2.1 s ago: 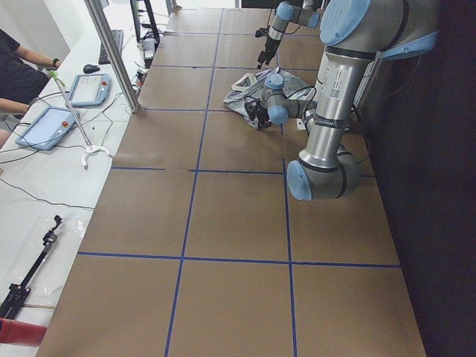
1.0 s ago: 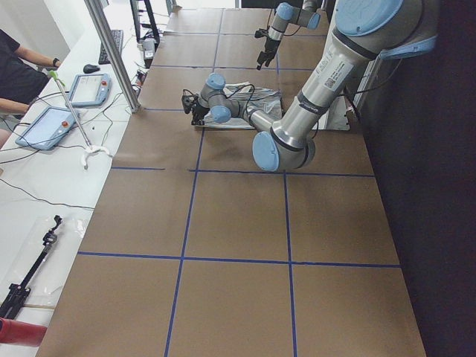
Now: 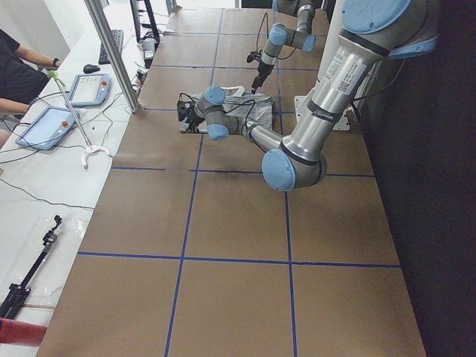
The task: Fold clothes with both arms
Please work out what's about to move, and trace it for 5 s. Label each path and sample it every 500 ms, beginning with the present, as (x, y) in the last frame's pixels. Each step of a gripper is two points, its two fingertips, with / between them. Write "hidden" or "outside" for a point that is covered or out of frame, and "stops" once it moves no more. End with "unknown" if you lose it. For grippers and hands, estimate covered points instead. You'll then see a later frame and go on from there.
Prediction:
robot's right gripper: (254, 94)/(260, 88) (260, 101)/(261, 90) (263, 104)/(261, 93) (264, 105)/(261, 94) (263, 100)/(261, 88) (263, 88)/(260, 77) (256, 92)/(253, 81) (251, 101)/(249, 90) (250, 103)/(248, 92) (248, 102)/(246, 91) (246, 94)/(243, 82)

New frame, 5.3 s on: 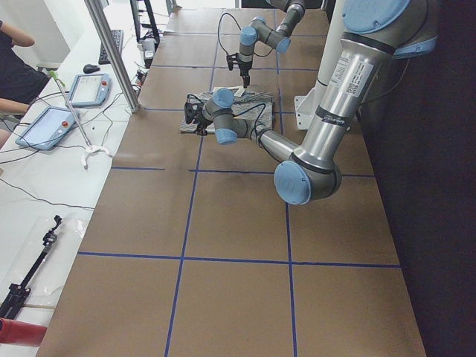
robot's right gripper: (246, 89)/(242, 78) (242, 96)/(240, 85) (241, 102)/(239, 90) (241, 103)/(239, 91) (241, 102)/(239, 90) (241, 94)/(238, 83) (240, 92)/(237, 81) (230, 104)/(229, 93) (230, 107)/(229, 96) (229, 102)/(228, 92) (231, 93)/(229, 83)

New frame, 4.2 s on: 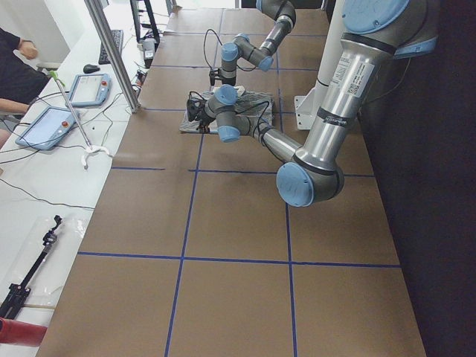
robot's left gripper: (198, 130)/(197, 121) (198, 129)/(197, 121) (198, 128)/(197, 119) (199, 126)/(198, 117) (200, 124)/(199, 115) (201, 120)/(200, 111) (202, 115)/(201, 106) (203, 114)/(202, 105) (204, 113)/(203, 104) stops
robot's right gripper: (230, 106)/(229, 95) (229, 100)/(228, 89) (231, 90)/(229, 79) (233, 82)/(230, 72) (230, 79)/(227, 69) (218, 87)/(216, 76) (211, 92)/(211, 81) (211, 92)/(211, 82) (212, 92)/(211, 81) (210, 87)/(209, 76) (213, 80)/(211, 70)

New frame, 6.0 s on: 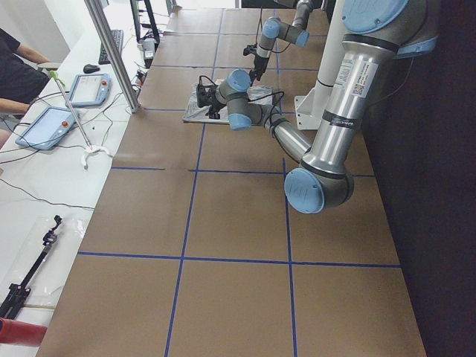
robot's left gripper: (207, 116)/(206, 106) (207, 119)/(206, 110) (207, 119)/(206, 110) (207, 119)/(206, 110) (211, 117)/(209, 108) (237, 115)/(235, 107) (260, 123)/(256, 115) (269, 125)/(265, 118) (272, 126)/(268, 119) (271, 126)/(269, 121) (270, 123)/(270, 123)
robot's right gripper: (251, 87)/(258, 82) (260, 92)/(267, 87) (262, 92)/(268, 88) (265, 91)/(266, 91) stops

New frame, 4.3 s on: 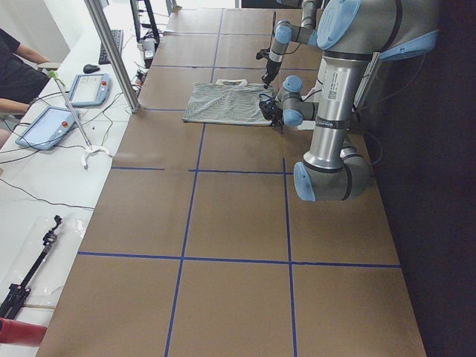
robot's left gripper: (272, 126)/(269, 120) (270, 124)/(270, 123) (270, 120)/(270, 119) (275, 109)/(275, 108) (282, 98)/(282, 98) (262, 97)/(262, 97) (236, 101)/(236, 101) (210, 116)/(210, 115) (187, 124)/(186, 118) (209, 111)/(209, 111) (230, 112)/(230, 112)
robot's right gripper: (266, 90)/(267, 89) (266, 90)/(267, 89) (266, 90)/(267, 89) (268, 86)/(269, 85) (269, 76)/(270, 76) (249, 72)/(250, 72) (229, 76)/(229, 75) (213, 87)/(214, 87) (193, 87)/(200, 85) (195, 79)/(202, 77) (196, 77)/(204, 75)

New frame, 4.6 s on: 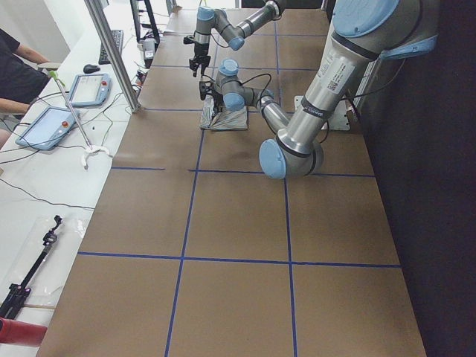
robot's left gripper: (217, 111)/(217, 111) (230, 113)/(230, 113) (227, 117)/(227, 117) (211, 112)/(211, 112) (182, 113)/(182, 113) (180, 113)/(180, 113) (183, 118)/(183, 118) stops
robot's right gripper: (196, 78)/(203, 76) (197, 76)/(204, 75) (198, 75)/(205, 74) (200, 74)/(207, 73) (205, 72)/(212, 70) (224, 86)/(230, 84) (238, 98)/(238, 98) (228, 104)/(228, 104) (220, 104)/(220, 104) (204, 100)/(204, 100) (188, 88)/(188, 88)

